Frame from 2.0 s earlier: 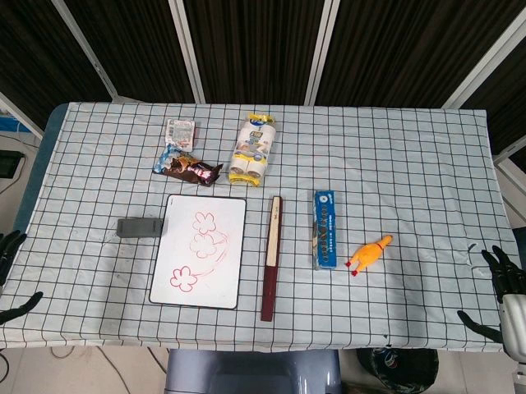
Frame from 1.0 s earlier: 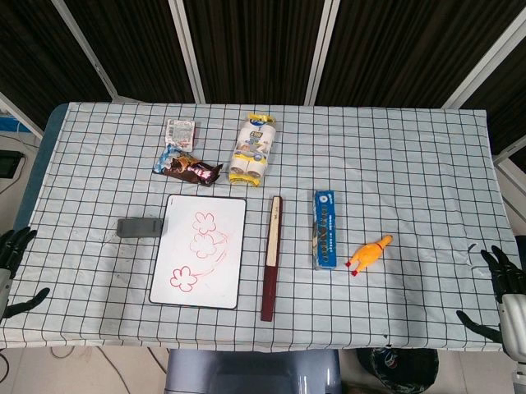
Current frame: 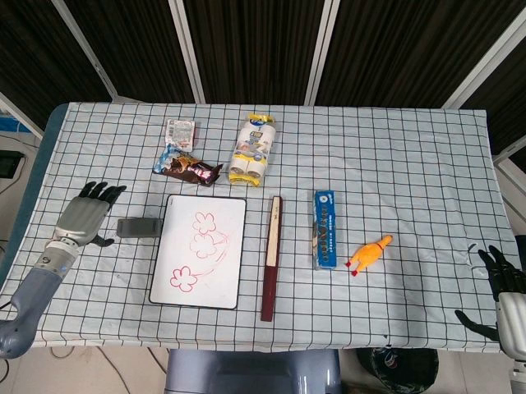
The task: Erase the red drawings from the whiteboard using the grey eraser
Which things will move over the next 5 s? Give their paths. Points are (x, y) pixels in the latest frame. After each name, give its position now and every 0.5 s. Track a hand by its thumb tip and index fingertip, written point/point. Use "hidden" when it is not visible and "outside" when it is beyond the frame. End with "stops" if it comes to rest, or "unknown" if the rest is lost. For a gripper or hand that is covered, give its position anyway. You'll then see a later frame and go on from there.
grey eraser: (140, 227) (140, 227) (140, 227) (140, 227) (140, 227) (140, 226) (141, 222) (168, 195) (201, 201) (205, 207) (205, 220)
left robot hand: (113, 240)/(126, 187) (129, 244)/(144, 196) (134, 243)/(147, 207) (135, 241)/(145, 212) (135, 239)/(144, 216) (136, 236)/(145, 216) (138, 232)/(146, 212) (164, 205)/(172, 184) (196, 213)/(206, 191) (199, 218)/(210, 197) (198, 231)/(213, 209)
right robot hand: (455, 310)/(478, 250) (456, 310)/(479, 250) (458, 310)/(482, 250) (459, 309)/(482, 250) (459, 309)/(483, 250) (460, 309)/(485, 249) (460, 309)/(487, 249) (461, 309)/(487, 248) (464, 309)/(491, 248) stops

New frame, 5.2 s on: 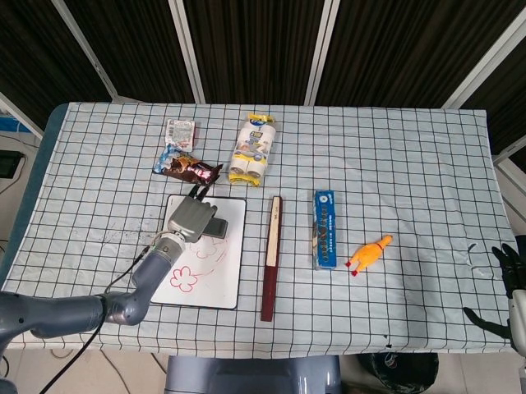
grey eraser: (205, 226) (203, 251) (194, 271) (186, 278) (187, 274) (198, 252) (205, 229) (215, 232) (214, 252) (199, 272) (180, 290)
left robot hand: (197, 236)/(214, 214) (195, 260)/(213, 241) (186, 280)/(206, 262) (179, 286)/(201, 270) (180, 282)/(203, 266) (191, 261)/(213, 244) (199, 238)/(219, 220) (208, 241)/(230, 224) (207, 260)/(231, 244) (191, 280)/(217, 266) (173, 297)/(201, 284)

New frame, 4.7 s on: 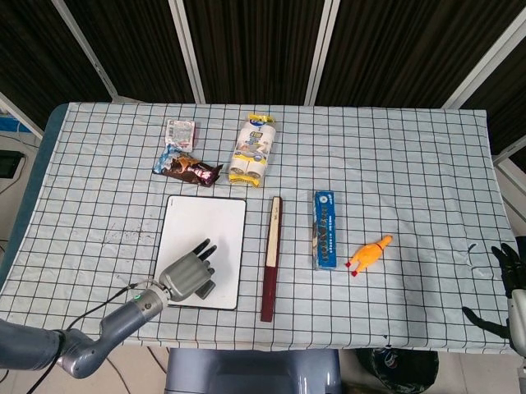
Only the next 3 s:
grey eraser: (191, 280) (173, 297) (159, 269) (121, 240) (102, 228) (113, 230) (113, 232)
left robot hand: (183, 287)/(210, 274) (166, 304)/(195, 291) (151, 277)/(178, 261) (114, 249)/(136, 229) (96, 237)/(116, 213) (104, 239)/(129, 205) (103, 240)/(134, 198)

